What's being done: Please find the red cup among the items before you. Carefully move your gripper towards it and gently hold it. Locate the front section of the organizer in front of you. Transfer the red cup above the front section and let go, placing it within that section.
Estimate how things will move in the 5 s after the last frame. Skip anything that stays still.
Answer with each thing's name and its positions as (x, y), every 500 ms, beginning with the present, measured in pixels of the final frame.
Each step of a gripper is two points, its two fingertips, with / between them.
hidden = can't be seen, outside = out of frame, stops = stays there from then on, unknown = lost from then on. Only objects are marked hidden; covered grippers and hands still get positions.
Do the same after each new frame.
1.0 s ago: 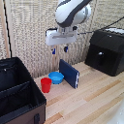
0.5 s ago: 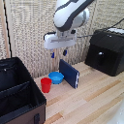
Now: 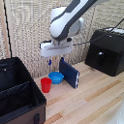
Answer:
red cup: (46, 85) (46, 85) (46, 85) (46, 85) (46, 86) (47, 86) (47, 85) (46, 74) (44, 62) (39, 60) (32, 64)
gripper: (62, 62)/(52, 64) (60, 69)/(49, 71) (58, 77)/(47, 79) (58, 84)/(47, 85) (59, 86)/(48, 88) (57, 87)/(50, 89) (53, 86)/(52, 86) (52, 75)/(51, 75) (51, 62)/(51, 62) (48, 54)/(48, 54) (41, 53)/(41, 53)

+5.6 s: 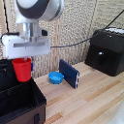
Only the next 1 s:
red cup: (22, 69) (18, 82) (14, 93)
gripper: (31, 66)/(31, 67) (23, 84)/(23, 84) (20, 90)/(19, 90)

